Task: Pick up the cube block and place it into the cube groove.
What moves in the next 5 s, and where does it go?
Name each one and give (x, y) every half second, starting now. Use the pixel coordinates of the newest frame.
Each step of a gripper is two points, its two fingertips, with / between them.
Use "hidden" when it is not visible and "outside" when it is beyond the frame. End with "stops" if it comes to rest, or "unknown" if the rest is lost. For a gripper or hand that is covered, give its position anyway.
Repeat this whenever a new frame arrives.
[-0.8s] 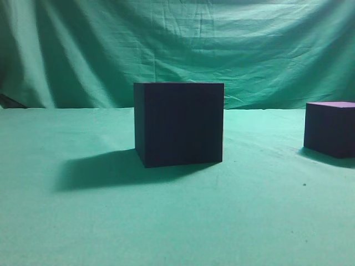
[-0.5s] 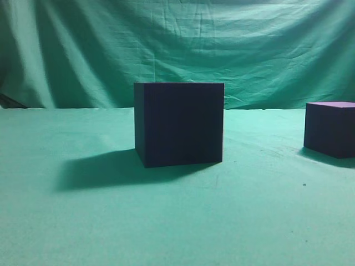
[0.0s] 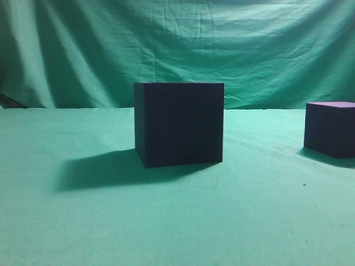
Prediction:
small purple cube block: (332, 129) (332, 129) (332, 129) (332, 129) (332, 129) (332, 128) (323, 110) (222, 5) (190, 38) (180, 57) (183, 61)
black robot gripper: outside outside outside outside outside (313, 117)/(354, 114) (322, 113)/(354, 108) outside (151, 41)/(208, 40) (152, 47)/(207, 46) (155, 51)/(209, 51)

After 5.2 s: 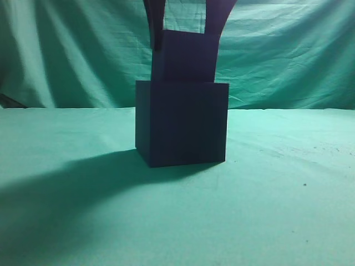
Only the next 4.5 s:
small purple cube block: (185, 62) (194, 71) hidden hidden hidden hidden hidden hidden hidden hidden
large dark box with cube groove: (181, 123) (190, 120) (184, 125) stops
black robot gripper: (156, 51)/(211, 51) (162, 64)/(220, 62) (136, 47)/(213, 49) outside outside outside outside outside outside outside

